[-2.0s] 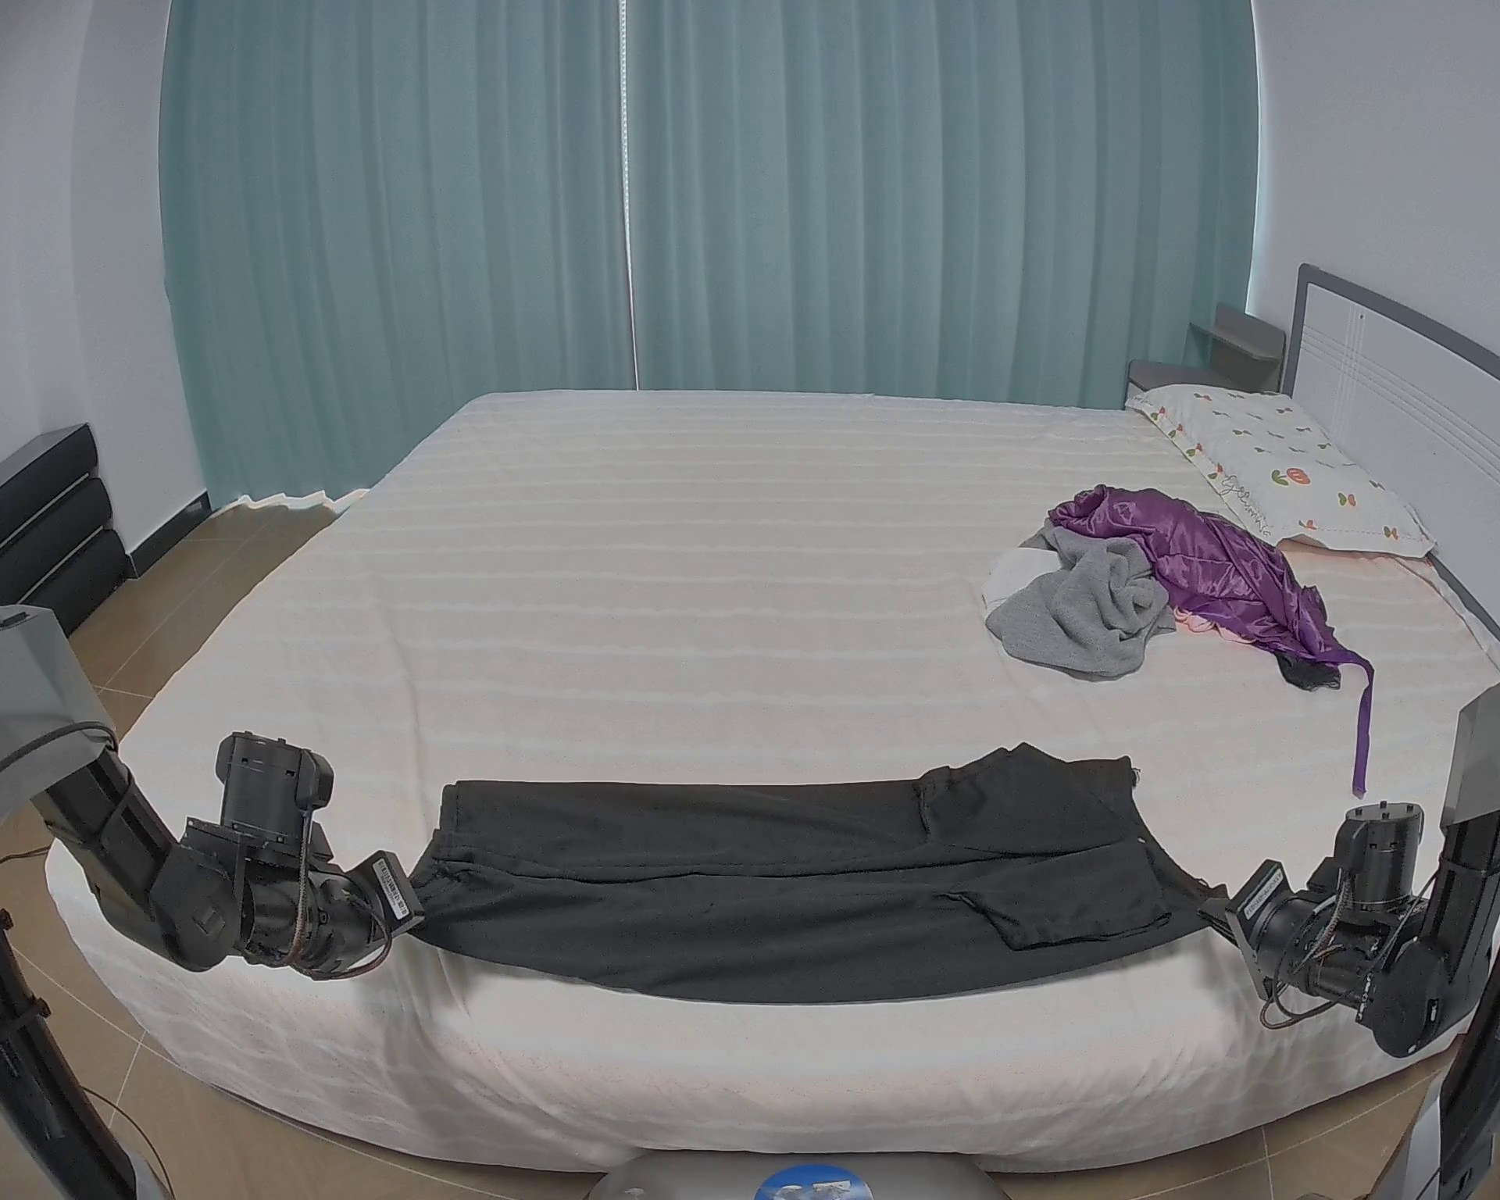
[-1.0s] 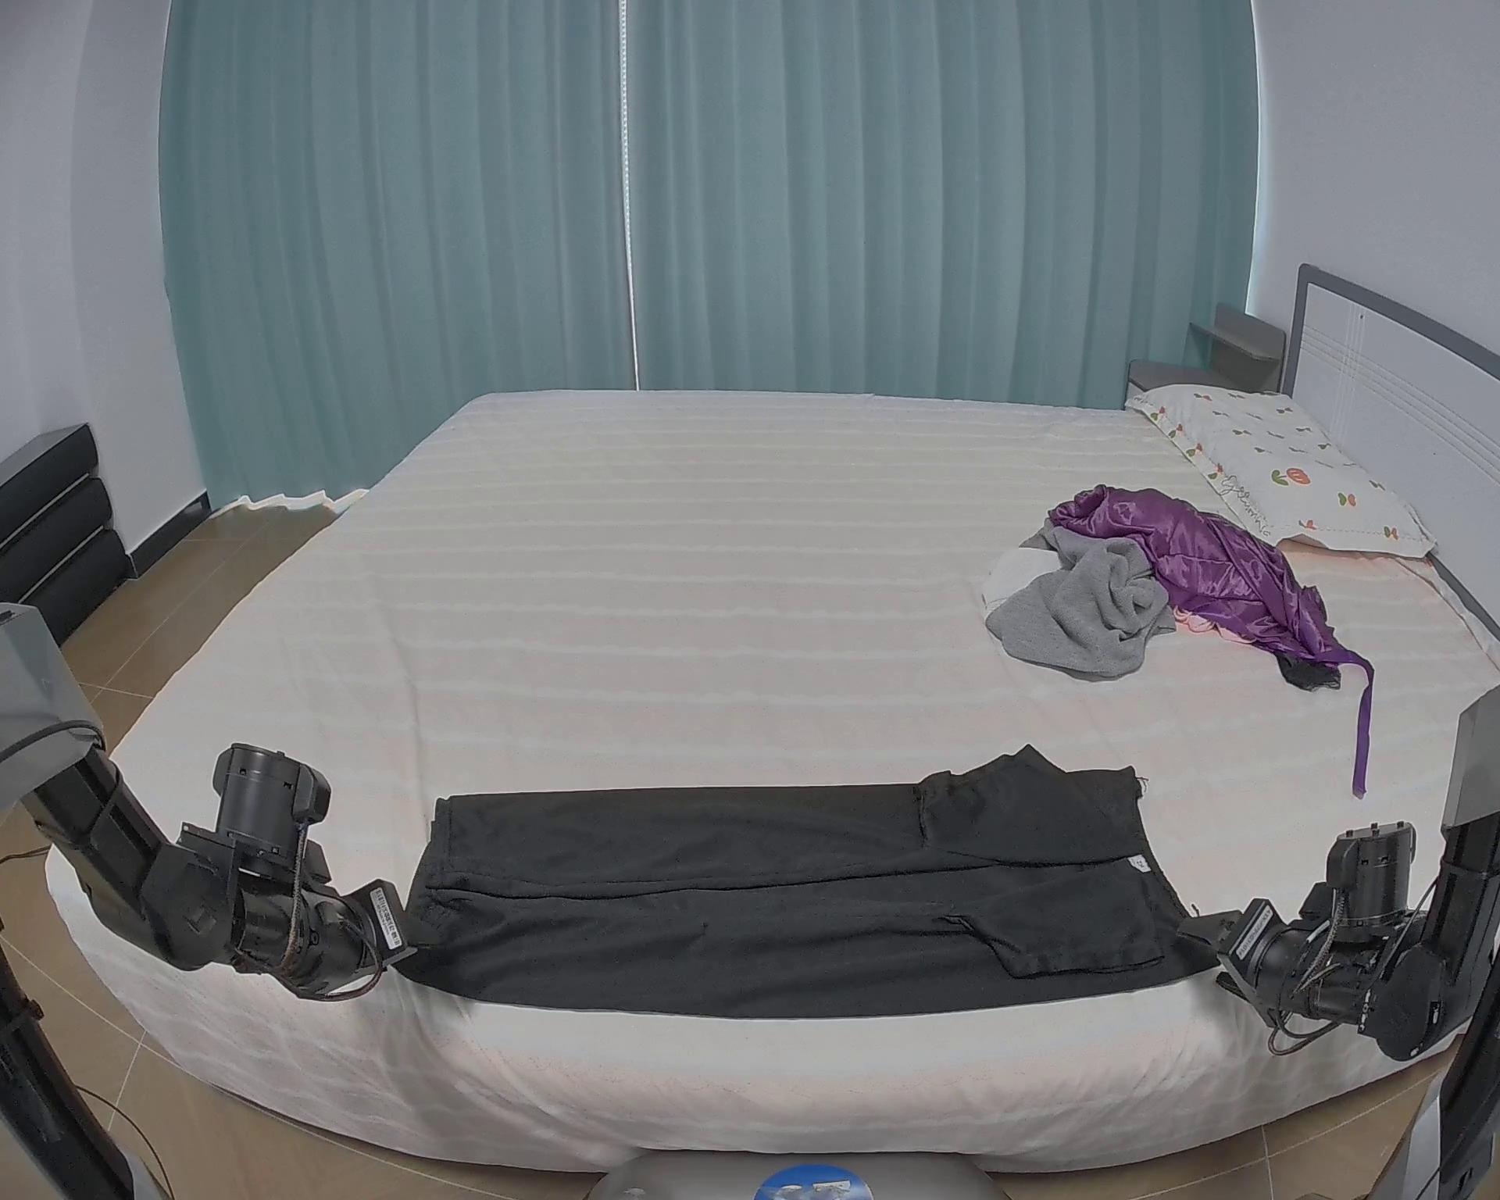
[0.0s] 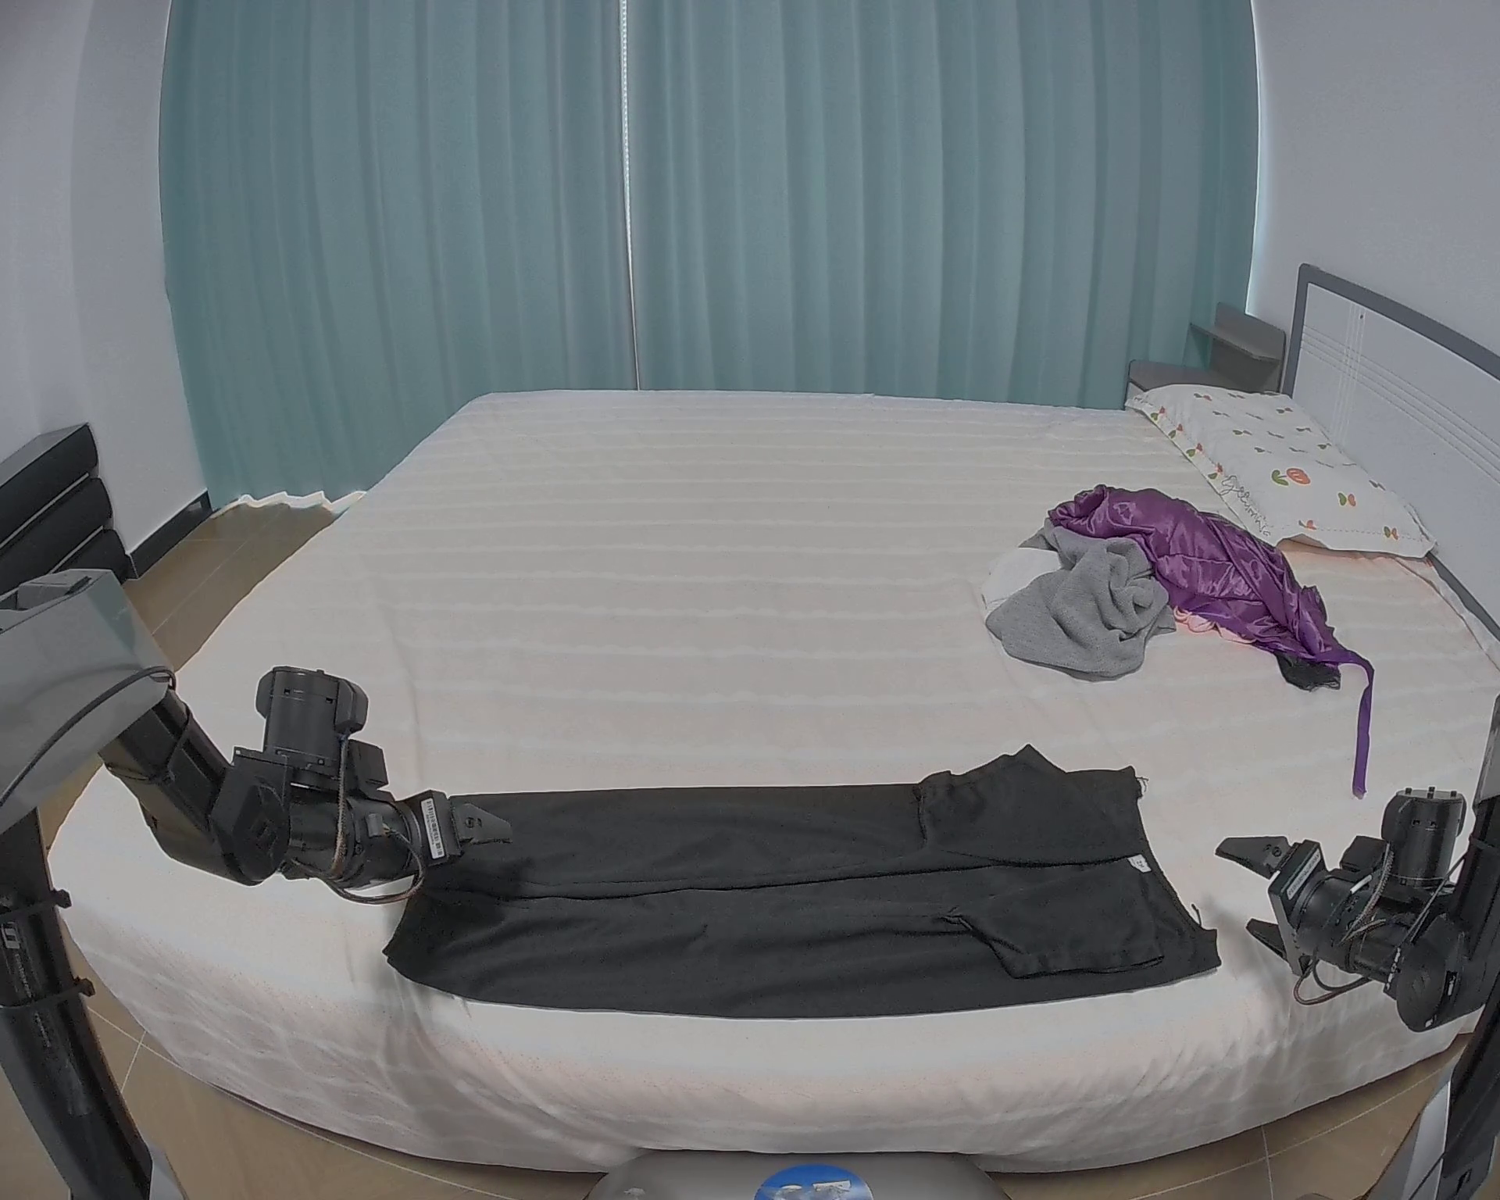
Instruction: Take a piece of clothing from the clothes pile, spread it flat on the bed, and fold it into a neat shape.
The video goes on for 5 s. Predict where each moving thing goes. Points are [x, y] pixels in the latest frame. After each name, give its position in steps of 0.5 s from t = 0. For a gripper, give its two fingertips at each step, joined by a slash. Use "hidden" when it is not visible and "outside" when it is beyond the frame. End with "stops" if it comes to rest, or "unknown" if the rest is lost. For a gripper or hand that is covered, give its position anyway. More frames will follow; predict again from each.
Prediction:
black trousers: [816, 895] [816, 895] [816, 893] [817, 891] [818, 888] [825, 863] [776, 865] [727, 868] [667, 870] [626, 884] [616, 893]
robot's left gripper: [417, 858]/[505, 831] [416, 875]/[506, 858] [453, 869]/[470, 866] [462, 858]/[469, 857] [475, 851]/[481, 849] [487, 835]/[493, 833] [500, 817]/[506, 813] [543, 800]/[549, 796] [619, 784]/[626, 781] [700, 794]/[708, 791] [661, 829]/[771, 789]
robot's right gripper: [1222, 850]/[1252, 924] [1212, 868]/[1242, 942] [1211, 870]/[1242, 943] [1215, 862]/[1241, 939] [1220, 845]/[1240, 926] [1219, 843]/[1235, 927] [1215, 843]/[1230, 928] [1208, 852]/[1224, 937] [1200, 860]/[1218, 943] [1196, 864]/[1215, 947] [1192, 869]/[1212, 952]

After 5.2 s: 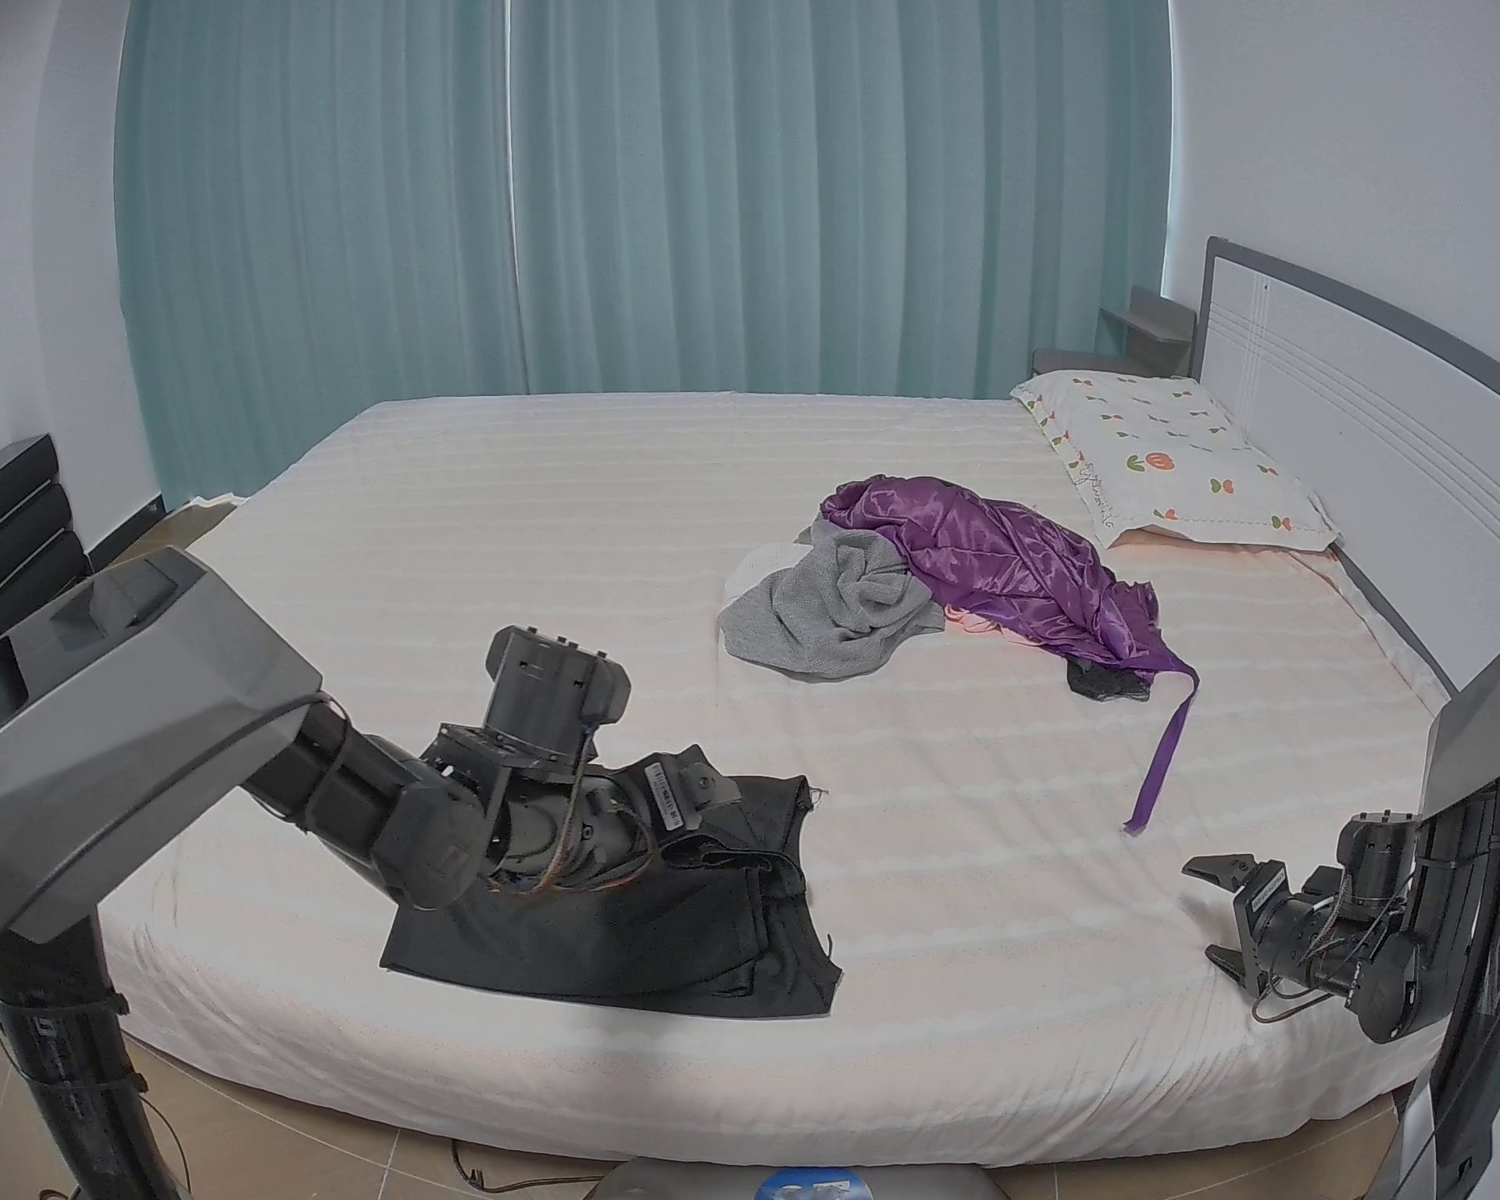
black trousers: [616, 893] [672, 893] [728, 893] [803, 893] [820, 898] stops
robot's left gripper: [620, 843]/[724, 791] [541, 891]/[613, 808] [518, 923]/[576, 833] [513, 919]/[569, 829] [511, 928]/[567, 838] [492, 967]/[547, 880] stops
robot's right gripper: [1191, 871]/[1211, 953] [1190, 871]/[1211, 953] [1191, 871]/[1211, 953] [1130, 858]/[1164, 935] [981, 825]/[1043, 889] [915, 792]/[985, 856] [879, 812]/[956, 872] [828, 823]/[913, 868] [905, 729]/[982, 778] [927, 723]/[999, 773] [883, 746]/[960, 791]

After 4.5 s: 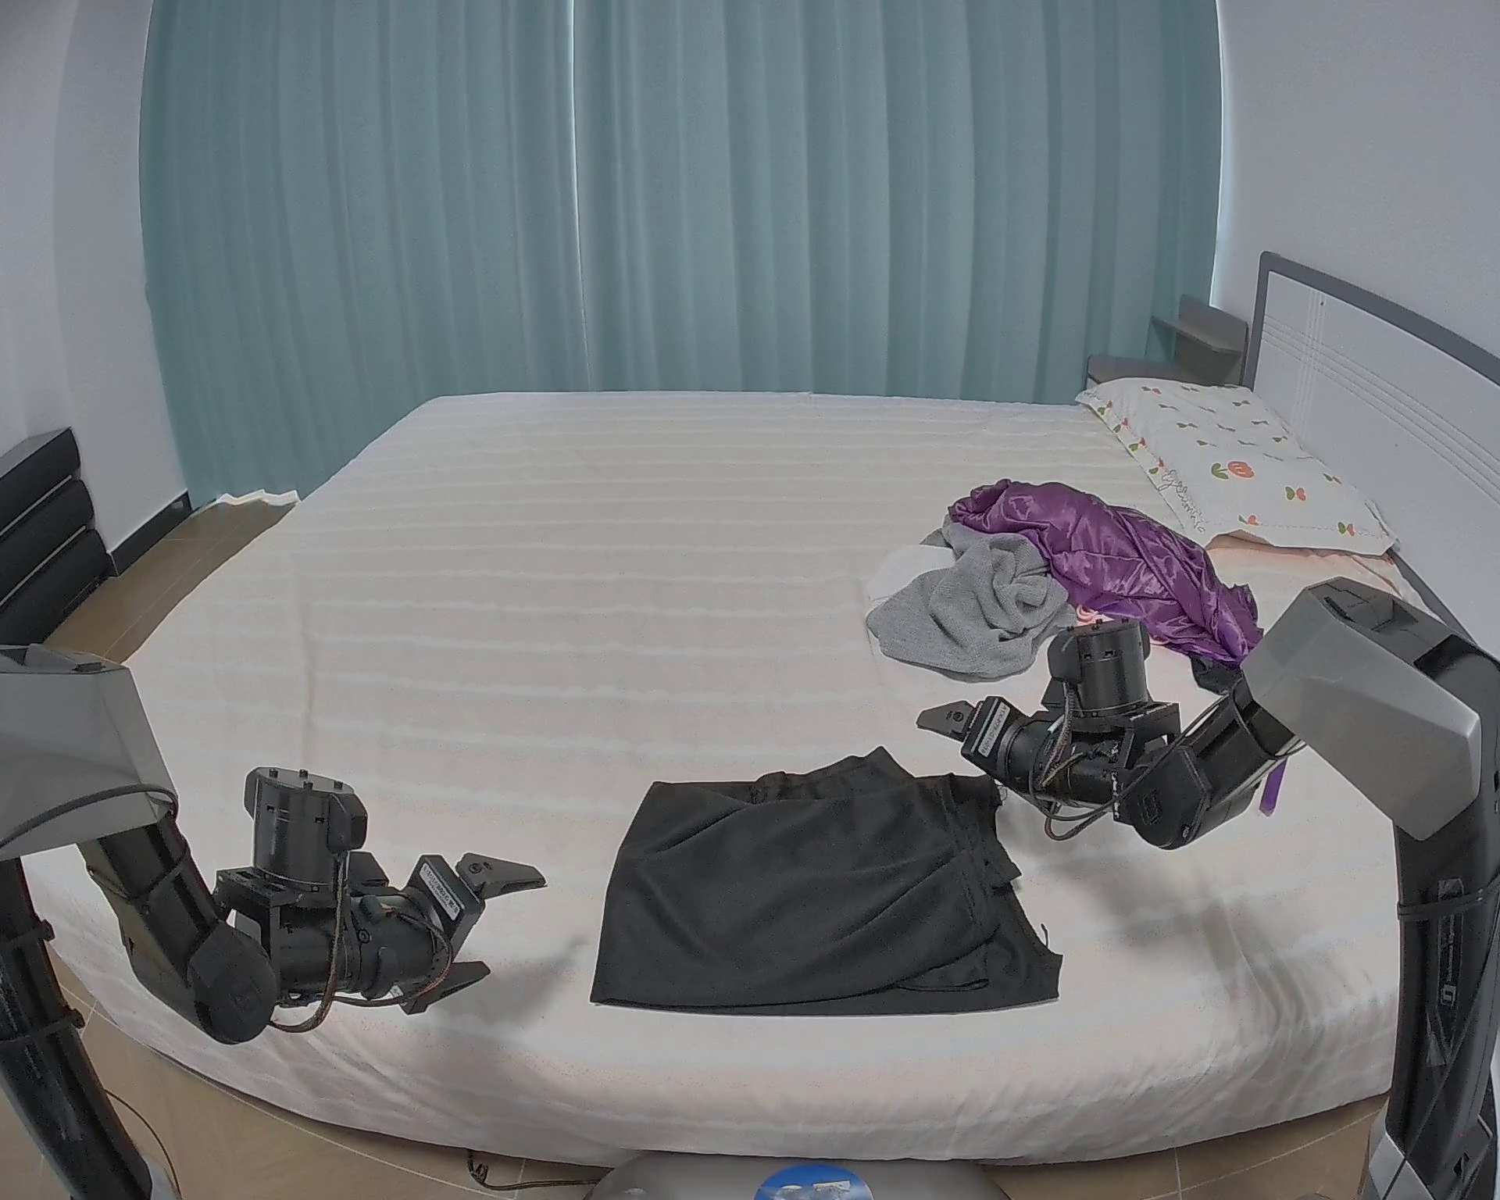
robot's left gripper: [485, 963]/[538, 876] [485, 962]/[538, 876] [485, 963]/[538, 876] [494, 886]/[548, 798] [582, 838]/[653, 767] [625, 810]/[691, 755] [632, 780]/[636, 776] [609, 772]/[613, 769] [570, 803]/[639, 734] [516, 864]/[579, 781] [486, 902]/[538, 810]
robot's right gripper: [927, 723]/[999, 773] [883, 746]/[960, 791] [945, 778]/[949, 780] [985, 757]/[990, 759] [975, 761]/[979, 763] [968, 769]/[972, 772] [969, 759]/[973, 761] [969, 747]/[973, 749] [942, 737]/[1011, 783] [966, 802]/[1029, 847] [965, 861]/[1023, 895]

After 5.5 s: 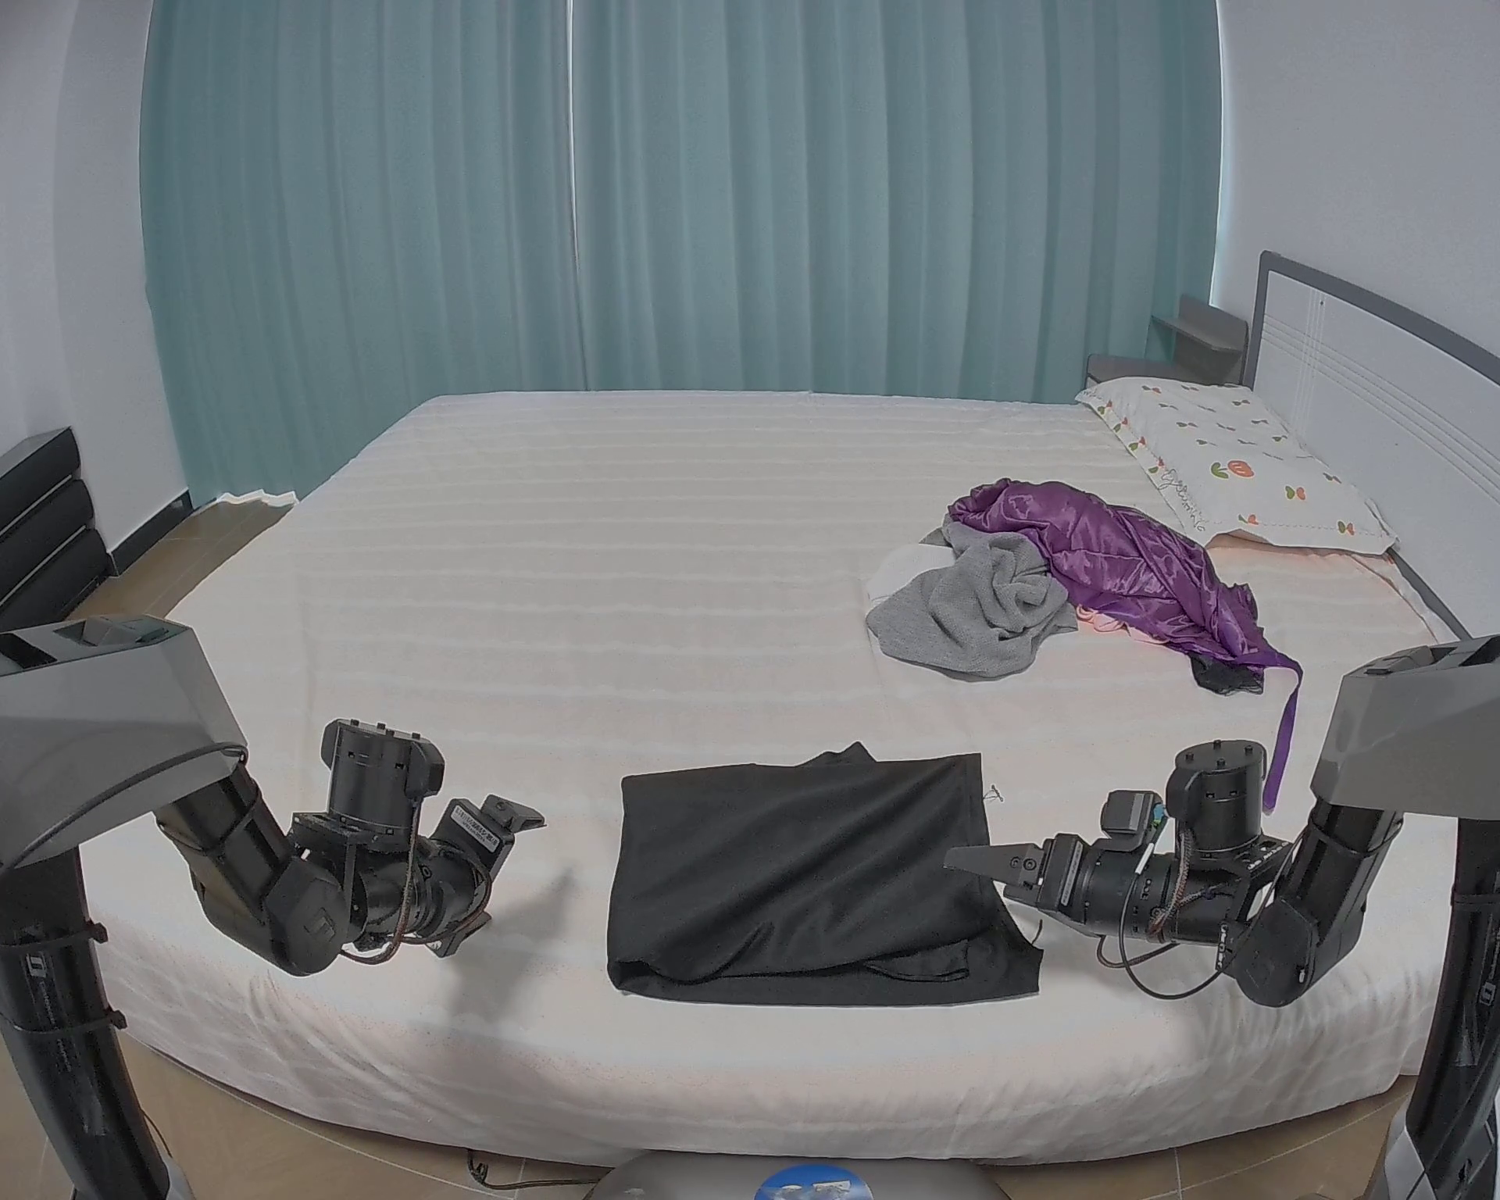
robot's right gripper: [951, 858]/[1008, 890] [967, 894]/[990, 902] [1009, 920]/[1012, 921] [1026, 940]/[1030, 941] [995, 913]/[1057, 928] [962, 740]/[1021, 783] [939, 754]/[978, 780] [981, 747]/[985, 750] [965, 736]/[1014, 773] [987, 831]/[1048, 873] [977, 903]/[1035, 929]

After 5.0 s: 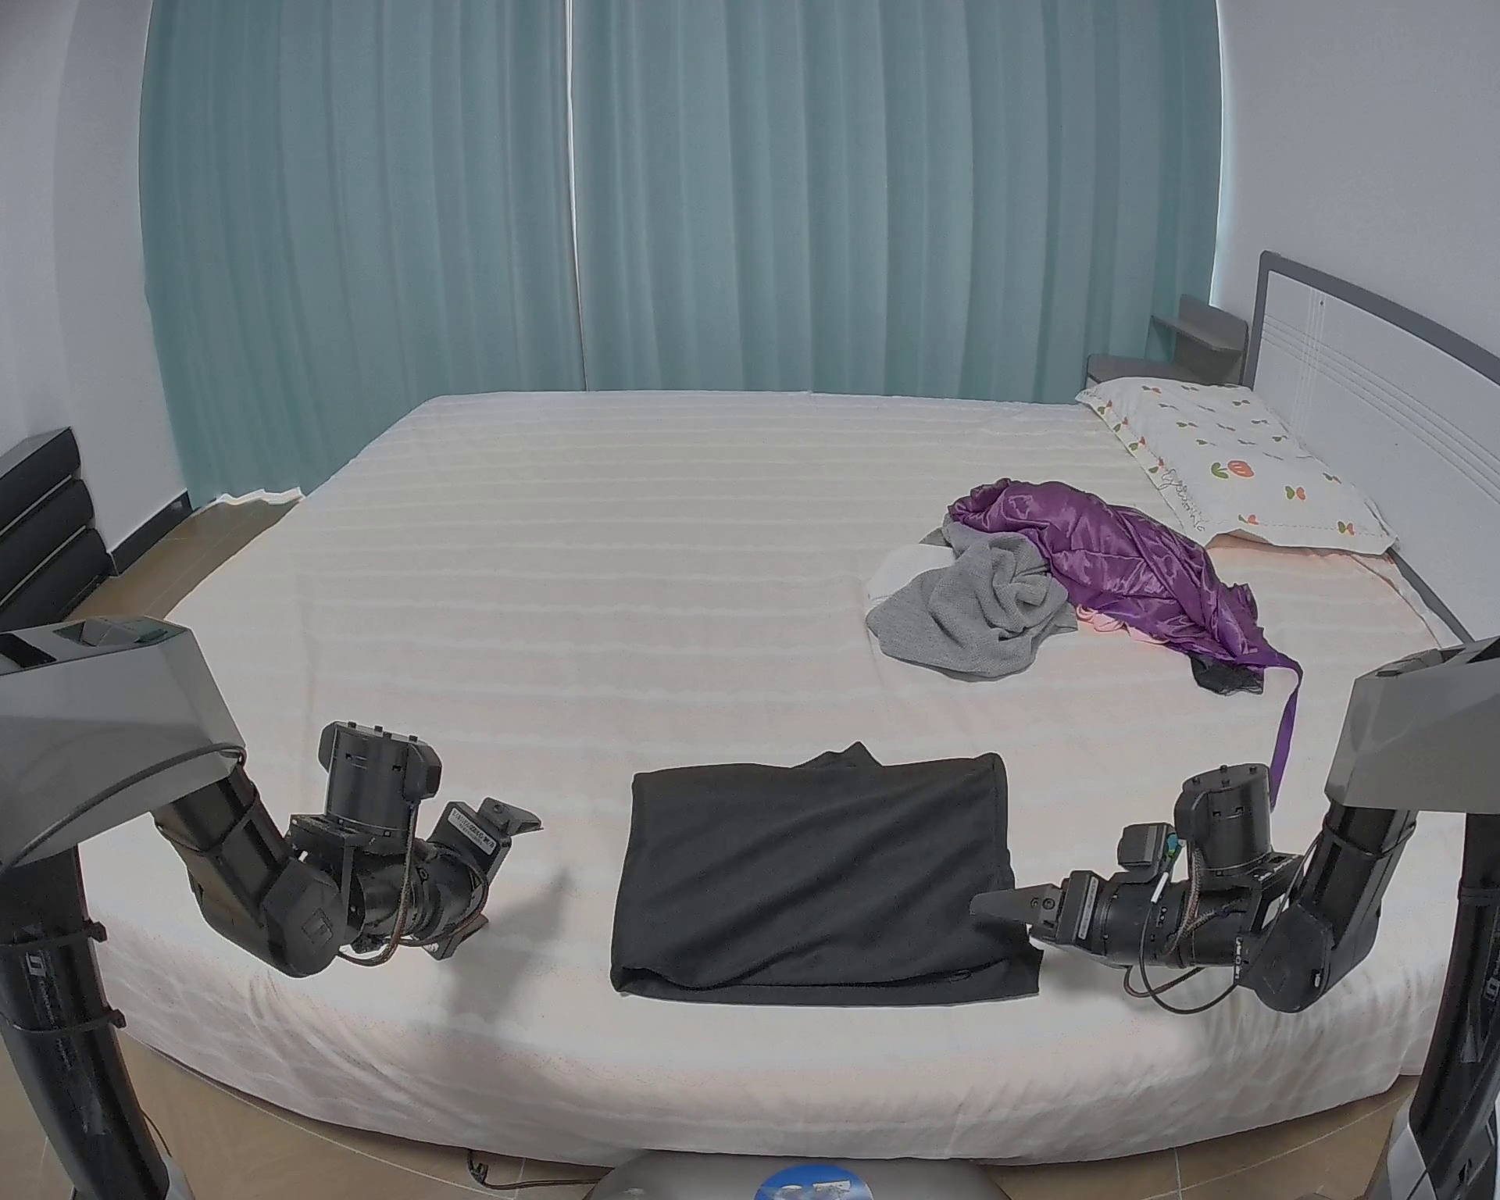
robot's left gripper: [481, 912]/[532, 821] [481, 913]/[532, 821] [481, 912]/[532, 820] [481, 912]/[532, 821] [481, 912]/[532, 820] [481, 912]/[531, 820] [481, 912]/[531, 821] [481, 913]/[531, 821] [481, 912]/[531, 820] [488, 915]/[539, 824] [510, 935]/[564, 843]
robot's right gripper: [977, 903]/[1035, 929] [1023, 938]/[1026, 939] [1034, 944]/[1038, 945] [1039, 952]/[1042, 953] [1000, 909]/[1063, 928] [968, 760]/[1031, 798] [988, 762]/[991, 765] [997, 760]/[1000, 763] [982, 730]/[1037, 783] [1049, 790]/[1095, 858] [1084, 821]/[1114, 902]

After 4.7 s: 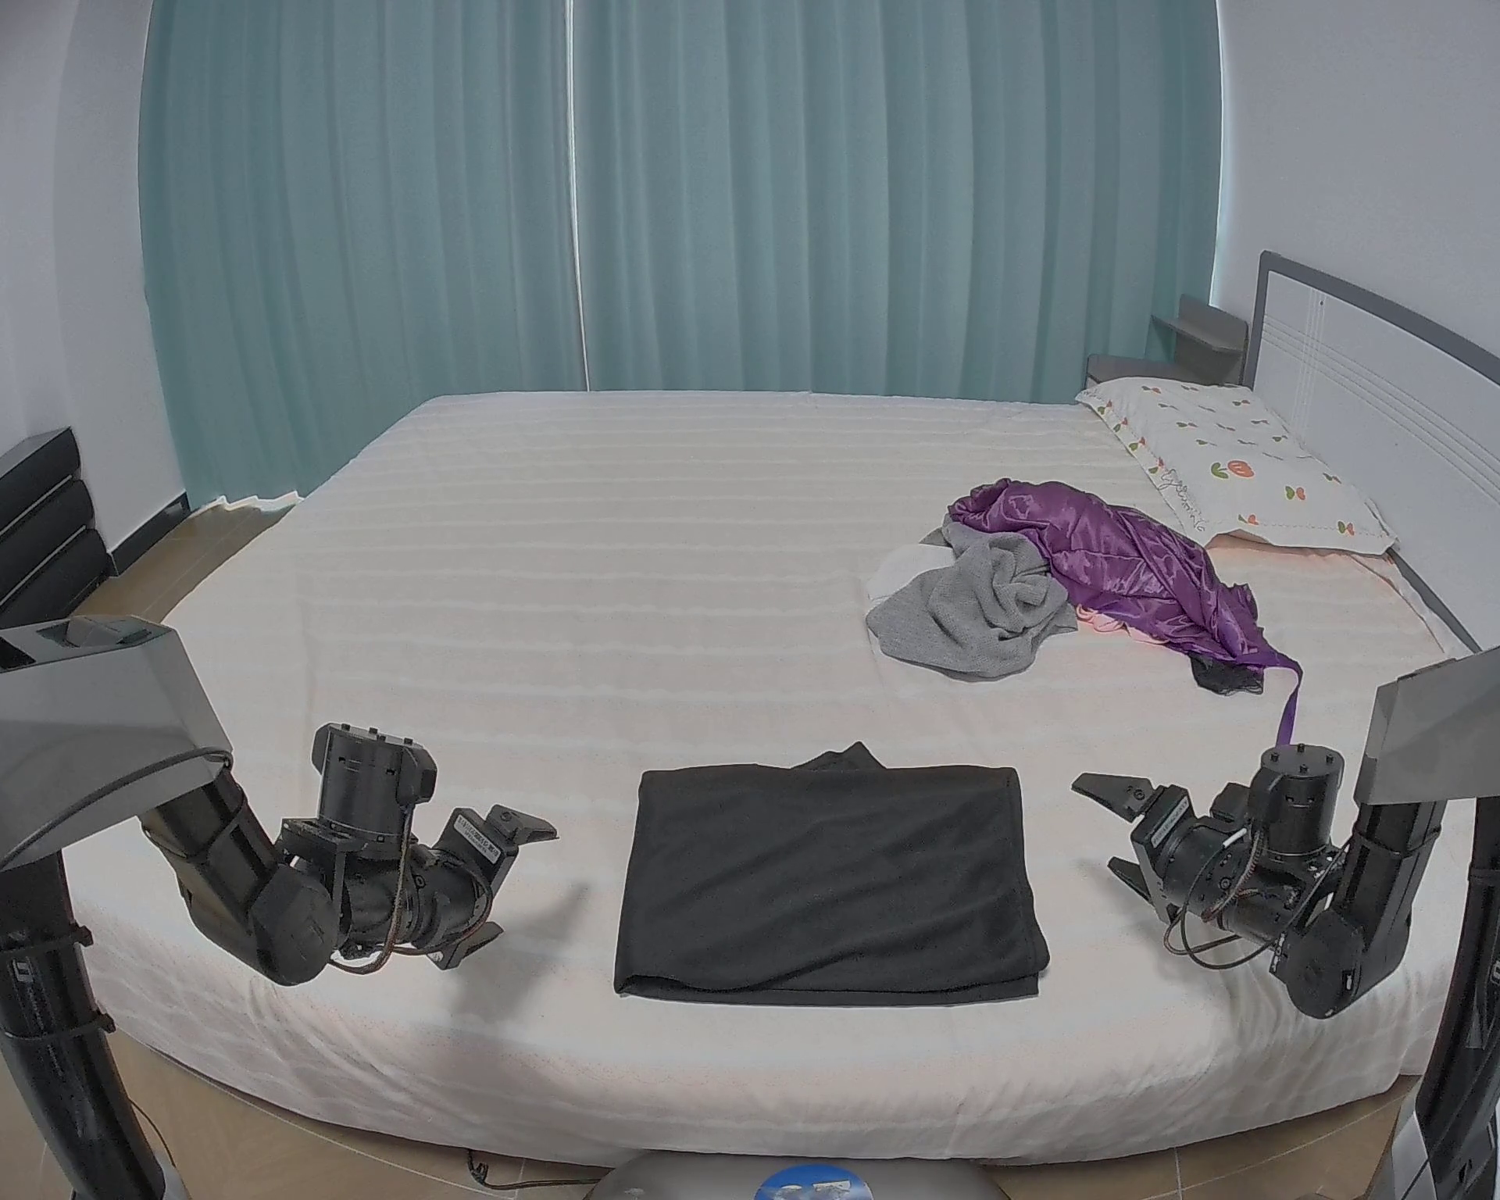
black trousers: [830, 884] [795, 889] [761, 895] [747, 898] stops
robot's left gripper: [498, 923]/[550, 831] [513, 937]/[569, 846] [513, 887]/[580, 808] [531, 875]/[609, 814] [536, 877]/[613, 818] [554, 869]/[586, 843] [557, 856]/[562, 852] [554, 866]/[559, 861] [550, 863]/[555, 858] stops
robot's right gripper: [1082, 784]/[1115, 862] [1088, 831]/[1118, 912] [1088, 838]/[1116, 922] [1081, 849]/[1111, 931] stops

